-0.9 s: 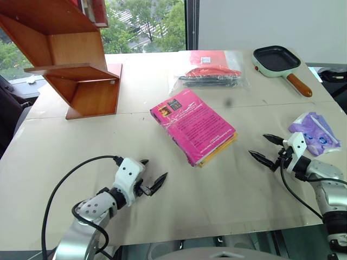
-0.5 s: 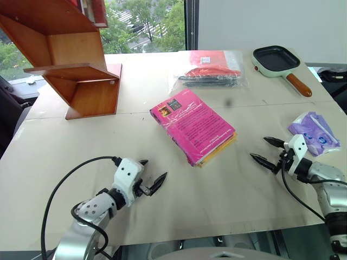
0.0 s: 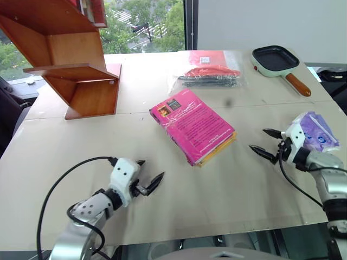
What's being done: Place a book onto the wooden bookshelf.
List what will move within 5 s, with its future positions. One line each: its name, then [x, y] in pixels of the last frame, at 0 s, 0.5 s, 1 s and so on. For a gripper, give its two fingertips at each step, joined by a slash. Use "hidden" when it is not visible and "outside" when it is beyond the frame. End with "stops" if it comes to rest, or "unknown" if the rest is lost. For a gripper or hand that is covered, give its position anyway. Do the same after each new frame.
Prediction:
pink book: [193, 126] [193, 126] [189, 128] [184, 130] [186, 130] [191, 130] [191, 128] [167, 84] [126, 37] [95, 44] [70, 47]
left gripper: [145, 160]/[165, 172] [133, 149]/[149, 168] [127, 145]/[144, 163] [121, 141]/[139, 157] [142, 148]/[149, 146] [167, 139]/[170, 130] [174, 136]/[177, 129] [139, 94]/[139, 87] [93, 43]/[98, 36] [65, 49]/[69, 42] [40, 52]/[45, 45]
right gripper: [262, 129]/[249, 145] [239, 107]/[237, 110] [228, 108]/[227, 111] [217, 109]/[216, 112] [252, 119]/[250, 141] [271, 126]/[264, 158] [271, 129]/[262, 160] [261, 100]/[255, 126] [245, 74]/[245, 92] [244, 68]/[241, 87] [246, 61]/[239, 81]

